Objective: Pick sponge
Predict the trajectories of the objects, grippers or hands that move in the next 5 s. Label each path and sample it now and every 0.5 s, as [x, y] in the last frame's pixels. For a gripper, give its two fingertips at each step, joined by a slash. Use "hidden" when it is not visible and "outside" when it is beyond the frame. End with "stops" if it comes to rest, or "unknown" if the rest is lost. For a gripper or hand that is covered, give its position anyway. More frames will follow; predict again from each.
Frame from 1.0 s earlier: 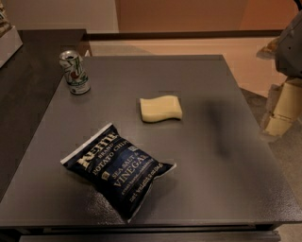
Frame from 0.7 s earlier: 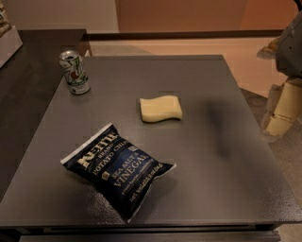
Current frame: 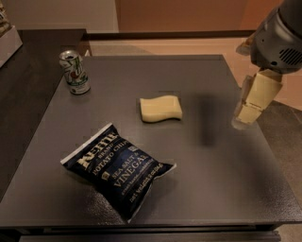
yellow sponge: [161, 109] [161, 109] [161, 109] [161, 109] [161, 109] [161, 109] [161, 109] [161, 109] [160, 109] [165, 94] [171, 70]
robot gripper: [238, 127]/[238, 50] [211, 125]/[212, 54] [189, 125]/[191, 59] [178, 126]/[179, 64] [170, 130]/[168, 72] [168, 132]/[165, 77] [167, 135]/[161, 81] [163, 127]/[158, 94] [163, 119]/[159, 96] [167, 103]/[164, 81] [173, 81]/[170, 56]

